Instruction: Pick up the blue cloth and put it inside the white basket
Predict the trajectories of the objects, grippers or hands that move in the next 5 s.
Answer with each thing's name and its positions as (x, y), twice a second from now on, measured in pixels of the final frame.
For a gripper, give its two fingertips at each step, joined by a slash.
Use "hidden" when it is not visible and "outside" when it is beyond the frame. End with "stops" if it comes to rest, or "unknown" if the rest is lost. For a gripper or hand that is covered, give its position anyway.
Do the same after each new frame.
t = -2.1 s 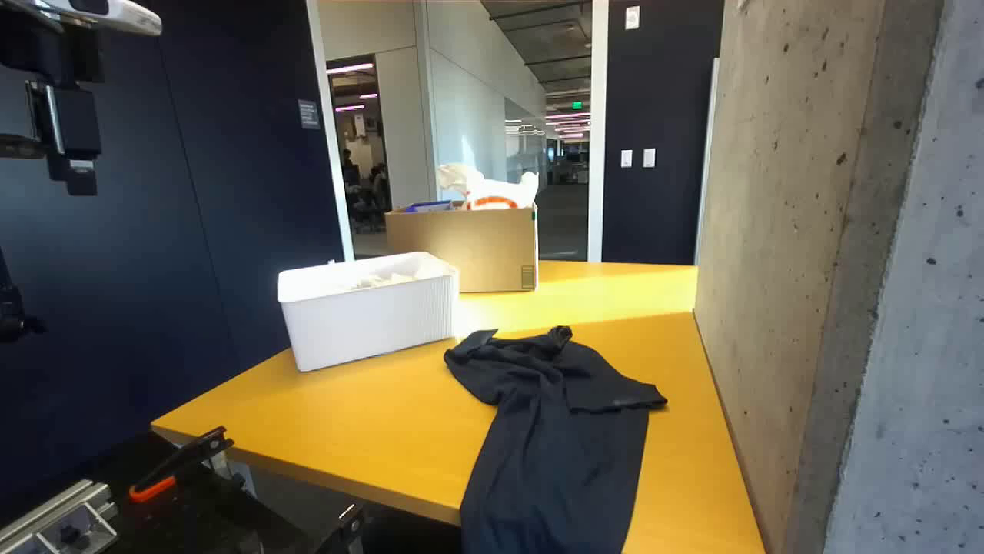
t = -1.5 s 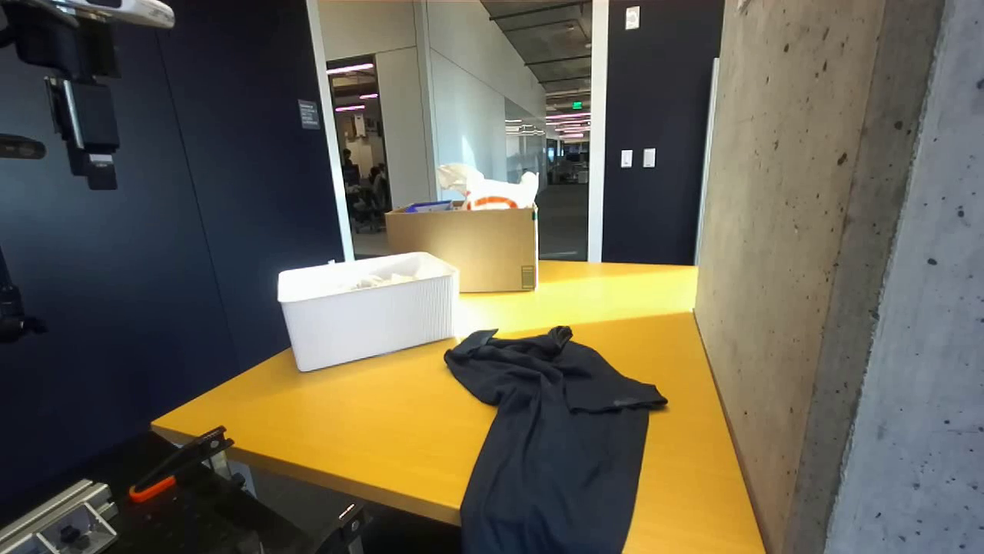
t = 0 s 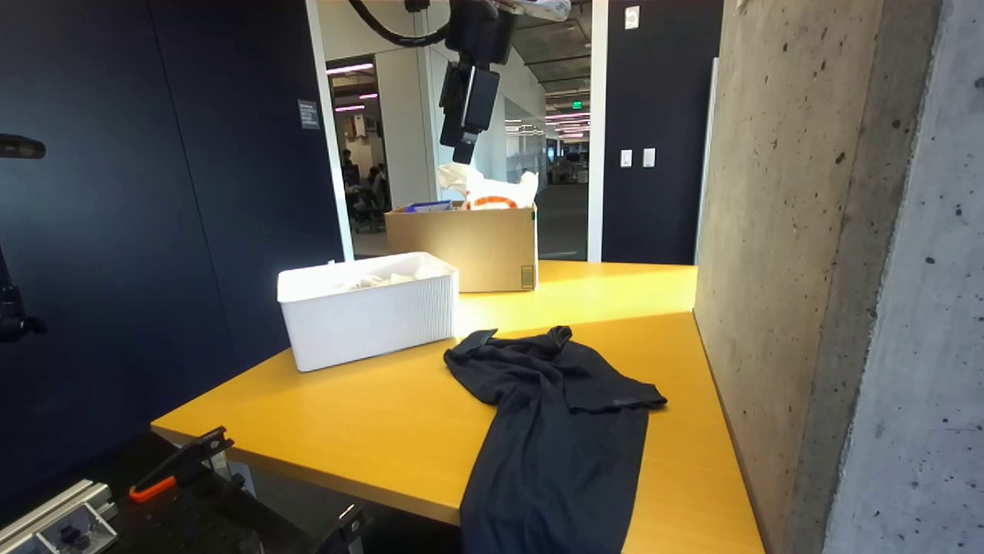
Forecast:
gripper: (462, 162)/(449, 148) (469, 161)/(457, 146) (516, 242)/(503, 224) (521, 299)/(509, 281) (549, 348)/(538, 326) (541, 361)/(529, 340) (528, 362)/(516, 343) (522, 371)/(510, 352) (518, 379)/(505, 359) (515, 385)/(505, 370) (512, 379)/(510, 375)

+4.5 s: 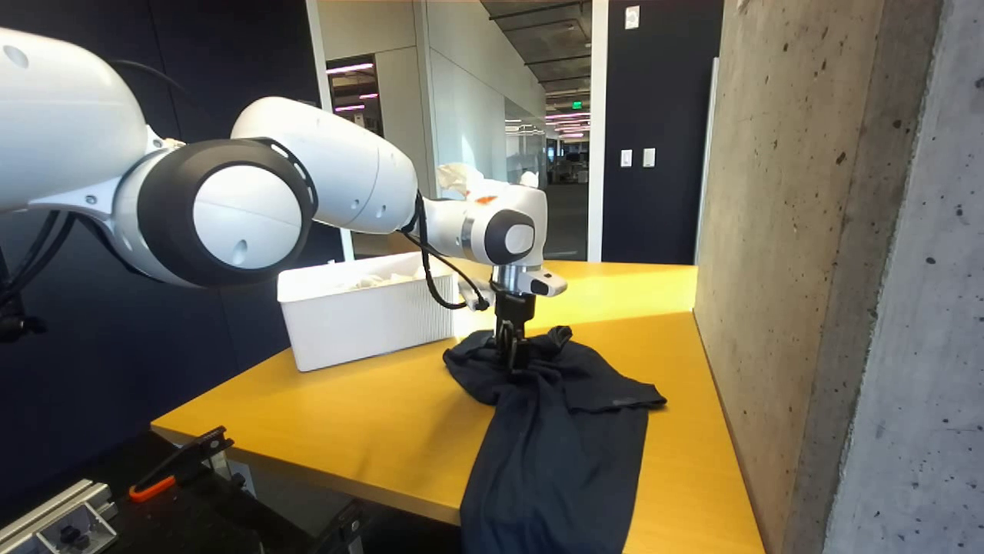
dark blue cloth: (555, 437) (551, 437) (544, 432) (540, 395) (536, 357) (534, 322) (535, 291) (533, 310) (532, 334) (534, 345) (534, 343)
gripper: (514, 385)/(506, 371) (512, 378)/(510, 375) (518, 359)/(517, 358) (529, 329)/(529, 328) (539, 280)/(538, 279) (536, 221)/(535, 220) (530, 196)/(529, 195) (531, 231)/(530, 230) (519, 301)/(518, 300) (525, 340)/(525, 339) (529, 326)/(524, 315)

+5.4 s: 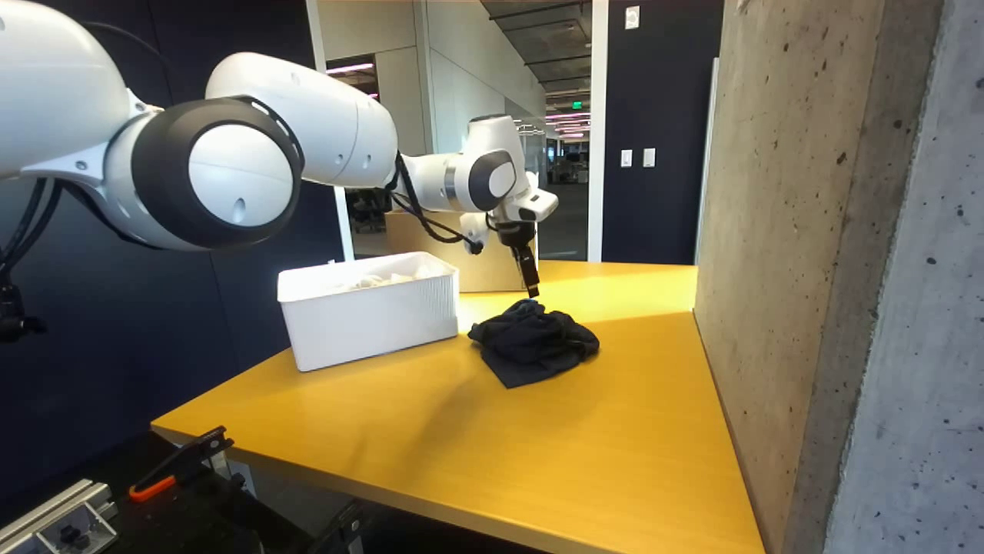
dark blue cloth: (534, 342) (534, 342) (534, 342) (534, 342) (534, 342) (534, 344) (534, 346) (535, 347) (538, 345) (547, 328) (523, 284)
gripper: (535, 297)/(527, 277) (540, 319)/(537, 299) (542, 325)/(539, 306) (544, 337)/(539, 316) (548, 353)/(537, 330) (543, 371)/(531, 347) (541, 381)/(529, 357) (538, 377)/(531, 362) (538, 371)/(536, 366) (551, 330)/(549, 325) (536, 264)/(533, 259)

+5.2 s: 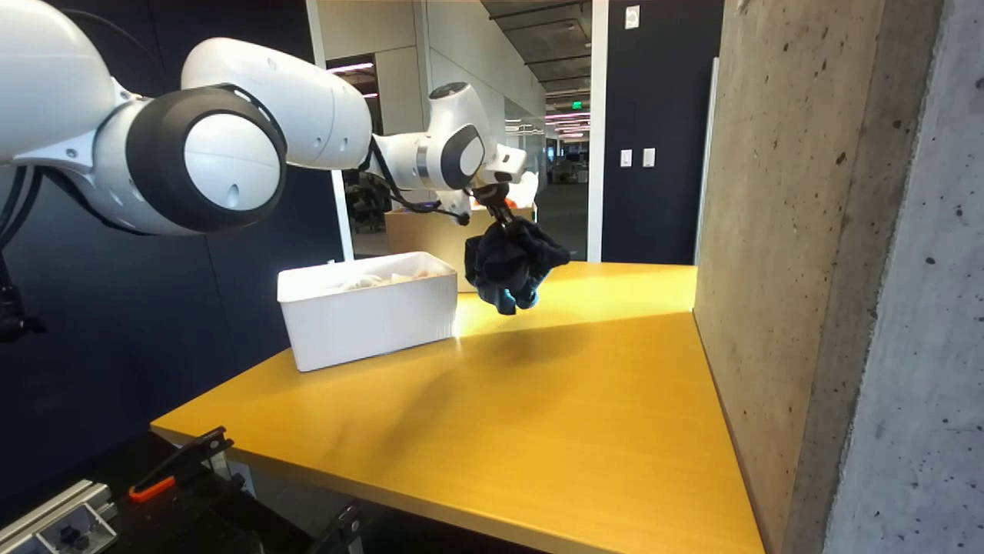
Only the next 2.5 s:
dark blue cloth: (510, 263) (452, 234) (424, 246) (420, 258) stops
gripper: (516, 241)/(513, 237) (445, 210)/(441, 207) (403, 239)/(399, 236) (423, 270)/(420, 267) (423, 273)/(412, 264) (385, 264)/(370, 252)

